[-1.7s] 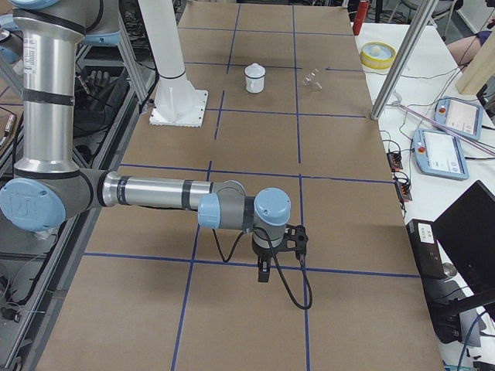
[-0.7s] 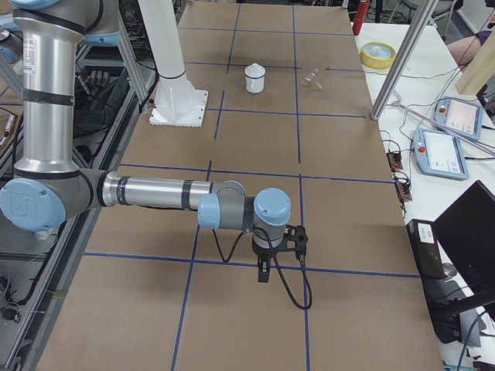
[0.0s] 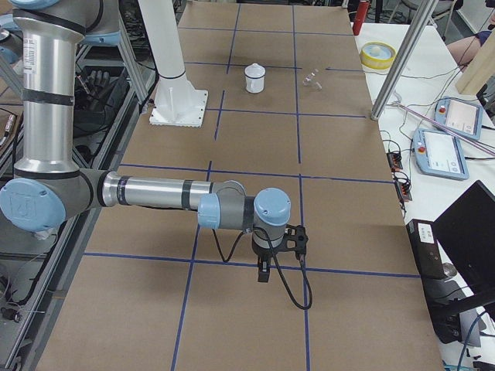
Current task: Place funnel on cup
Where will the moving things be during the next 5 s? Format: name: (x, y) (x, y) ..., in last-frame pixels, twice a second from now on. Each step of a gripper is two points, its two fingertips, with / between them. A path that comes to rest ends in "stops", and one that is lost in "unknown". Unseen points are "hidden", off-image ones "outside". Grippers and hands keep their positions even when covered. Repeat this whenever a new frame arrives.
white cup lid with knob: (255, 70) (255, 70) (255, 70) (255, 70) (255, 70) (255, 70) (256, 68) (259, 63) (261, 59) stops
robot's left gripper: outside (275, 1)/(278, 7) (267, 28)/(272, 33) (257, 53)/(262, 61) (254, 61)/(259, 68) (252, 64)/(256, 70) (252, 65)/(256, 71) (253, 67)/(255, 70) (260, 53)/(262, 56) (259, 43)/(261, 46) (258, 58)/(260, 61)

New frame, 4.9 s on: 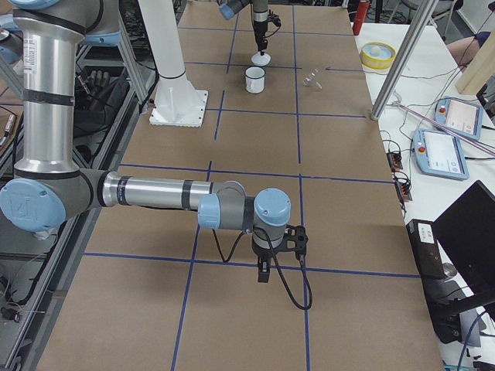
white cup lid with knob: (261, 59) (259, 65) (258, 70) stops
clear funnel: (312, 79) (312, 79) (312, 79) (312, 79) (312, 79) (312, 79) (312, 79) (312, 79) (313, 71) (307, 64) (280, 58)
robot's left gripper: (258, 56)/(260, 59) (256, 66)/(258, 69) (257, 63)/(261, 68) (281, 54)/(290, 56) (304, 64)/(315, 59) (307, 69)/(318, 63) (309, 73)/(319, 68) (313, 74)/(318, 72) (317, 69)/(318, 69) (315, 51)/(316, 51) (293, 48)/(294, 48)

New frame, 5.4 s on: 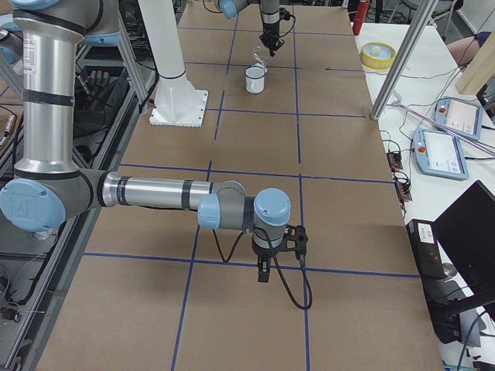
clear funnel: (261, 55) (256, 59) (252, 62) (252, 65) (252, 66) stops
robot's left gripper: (270, 58)/(271, 59) (260, 65)/(261, 65) (259, 69)/(260, 69) (260, 72)/(260, 72) (260, 74)/(260, 75) (260, 75)/(260, 76) (260, 76)/(260, 76) (259, 76)/(261, 77) (256, 72)/(264, 78) (269, 51)/(276, 61) (288, 22)/(291, 32)

